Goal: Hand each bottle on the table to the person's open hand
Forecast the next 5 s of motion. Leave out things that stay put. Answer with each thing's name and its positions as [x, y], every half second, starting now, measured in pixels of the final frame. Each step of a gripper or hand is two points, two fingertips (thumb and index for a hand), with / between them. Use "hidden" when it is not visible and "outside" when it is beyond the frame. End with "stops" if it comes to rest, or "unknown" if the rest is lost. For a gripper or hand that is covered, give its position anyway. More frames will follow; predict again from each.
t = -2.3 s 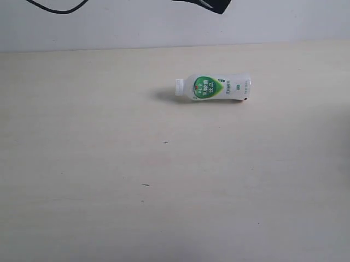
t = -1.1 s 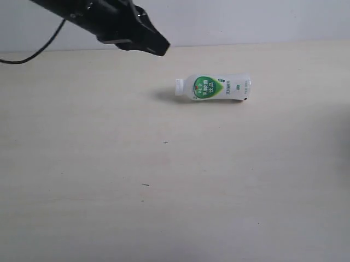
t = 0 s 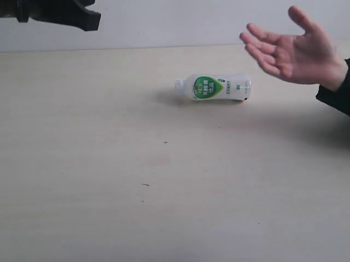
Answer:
person's hand: [291, 9]/[249, 26] [277, 33]/[237, 51] [262, 58]/[225, 75] [253, 71]/[218, 88] [251, 76]/[217, 98] [250, 81]/[218, 103] [250, 82]/[217, 107] [250, 83]/[216, 109] [250, 83]/[216, 107] stops
robot's left gripper: outside outside outside outside [186, 64]/[186, 65] [191, 61]/[191, 85] [194, 59]/[196, 89] [195, 60]/[197, 91] [185, 53]/[184, 85] [186, 51]/[188, 81] [187, 56]/[190, 84]

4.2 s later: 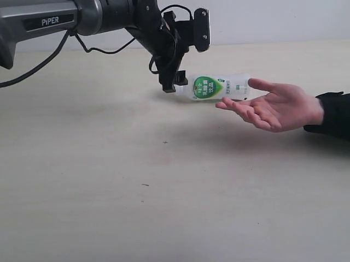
white drink bottle with green label: [214, 87] [214, 87] [214, 87] [214, 85] [215, 86] [216, 89] [216, 88] [216, 87] [214, 85] [211, 76] [213, 66]
robot's left gripper: [185, 53]/[185, 85] [186, 46]/[189, 74] [187, 62]/[190, 90] [188, 68]/[190, 95] [188, 78]/[189, 105] [187, 77]/[188, 103] [186, 82]/[187, 100] [186, 82]/[187, 99] [187, 83]/[188, 100] [176, 77]/[178, 93] [184, 62]/[181, 80]

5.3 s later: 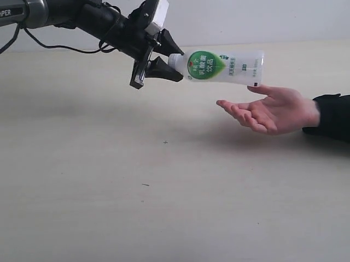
white drink bottle with green label: [218, 67] [246, 97] [257, 107] [262, 111] [262, 110] [262, 110] hidden hidden hidden hidden hidden
person's hand: [249, 87]/[217, 102] [249, 79]/[217, 106] [251, 75]/[217, 108] [254, 73]/[217, 110] [256, 74]/[217, 111] [292, 55]/[263, 82] [346, 26]/[332, 38] outside outside outside outside
robot's left gripper: [188, 62]/[183, 81] [213, 78]/[204, 99] [224, 82]/[214, 103] [230, 87]/[219, 108] [237, 72]/[220, 109] [231, 36]/[218, 79] outside [67, 50]/[68, 48] [80, 66]/[80, 66] [98, 115]/[98, 116] [51, 63]/[54, 64]

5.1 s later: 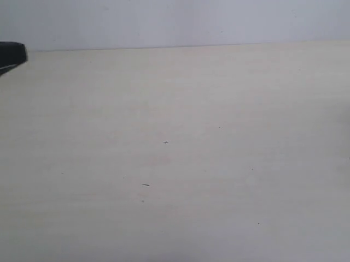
robot's left gripper: [22, 52]/[26, 53] outside outside outside outside stops

